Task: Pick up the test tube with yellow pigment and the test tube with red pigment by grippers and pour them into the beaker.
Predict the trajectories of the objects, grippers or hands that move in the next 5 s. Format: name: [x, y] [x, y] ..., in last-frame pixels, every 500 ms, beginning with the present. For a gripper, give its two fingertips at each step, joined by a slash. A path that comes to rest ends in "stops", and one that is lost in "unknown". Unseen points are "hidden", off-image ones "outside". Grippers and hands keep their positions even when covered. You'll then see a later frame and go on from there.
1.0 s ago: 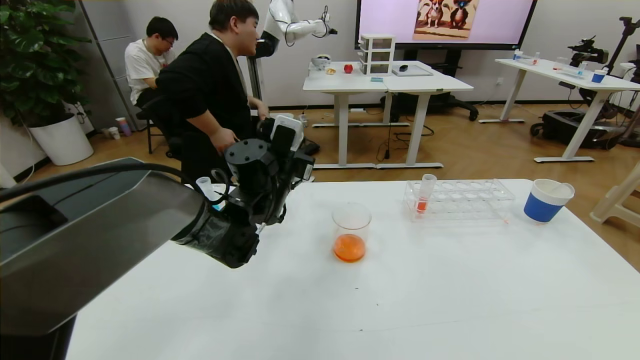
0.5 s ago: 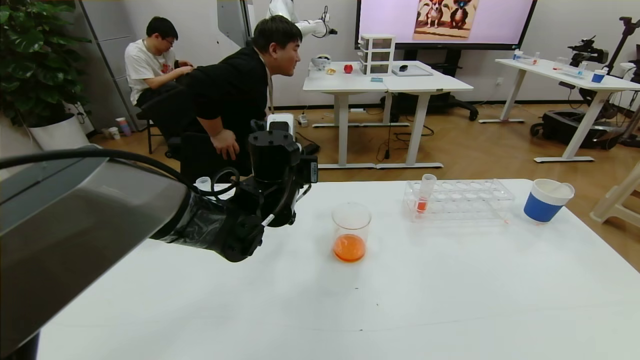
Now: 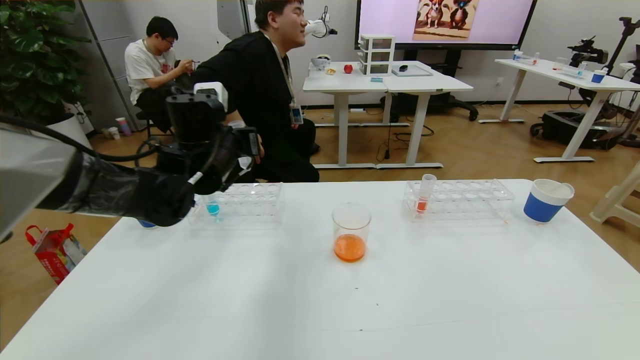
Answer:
empty clear test tube: [242, 152] [148, 149] [132, 161] [136, 178] [140, 195] [142, 202] stops
robot's left gripper: [236, 131]/[249, 130] [132, 122]/[146, 120] [104, 139]/[116, 136] [121, 161]/[133, 158] [125, 175]/[140, 172] [109, 175]/[154, 164] [151, 140]/[196, 132] [144, 101]/[199, 96] [46, 120]/[124, 121] outside outside

